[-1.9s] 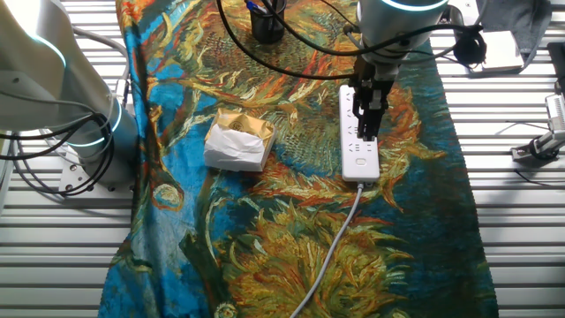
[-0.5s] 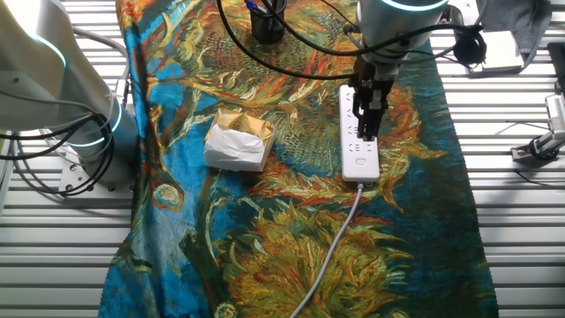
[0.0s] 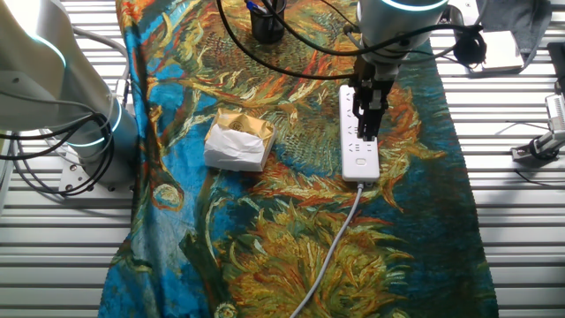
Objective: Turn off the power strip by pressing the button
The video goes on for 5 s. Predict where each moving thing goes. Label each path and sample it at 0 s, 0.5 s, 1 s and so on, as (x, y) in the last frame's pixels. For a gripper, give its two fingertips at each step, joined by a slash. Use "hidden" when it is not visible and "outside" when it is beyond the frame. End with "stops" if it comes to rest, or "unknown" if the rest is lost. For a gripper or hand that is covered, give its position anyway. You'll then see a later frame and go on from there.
gripper: (359, 88)/(362, 135) (359, 88)/(362, 135) (359, 88)/(363, 135) (357, 102)/(362, 127) (359, 114)/(359, 116) (359, 115)/(359, 115) (359, 115)/(359, 115) (358, 114)/(358, 114) (359, 122)/(359, 122) (360, 132)/(360, 132) (370, 137)/(370, 137)

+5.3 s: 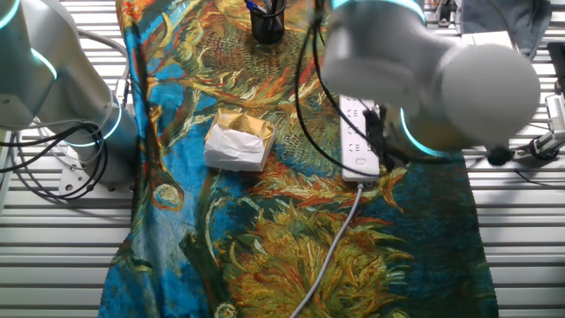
gripper: (371, 142)/(371, 142) (375, 152)/(375, 152) (373, 154)/(373, 154) (373, 154)/(373, 154) (373, 155)/(373, 155) (373, 156)/(373, 156) (372, 155)/(372, 155) (369, 156)/(369, 156) (362, 156)/(362, 156) (362, 162)/(362, 162) (362, 162)/(362, 162)

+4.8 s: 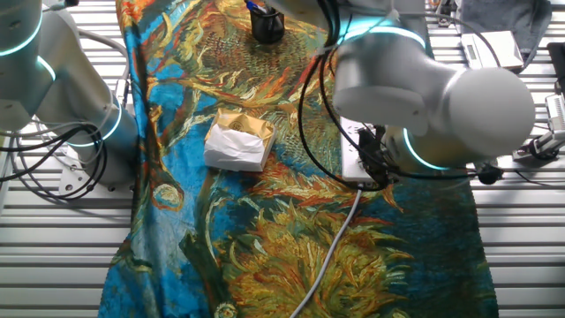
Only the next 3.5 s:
gripper: (362, 162)/(362, 162) (362, 162)/(362, 162) (363, 163)/(363, 163) (357, 155)/(357, 155) (356, 151)/(356, 151) (356, 141)/(356, 141) (367, 128)/(367, 128) (369, 124)/(369, 124)

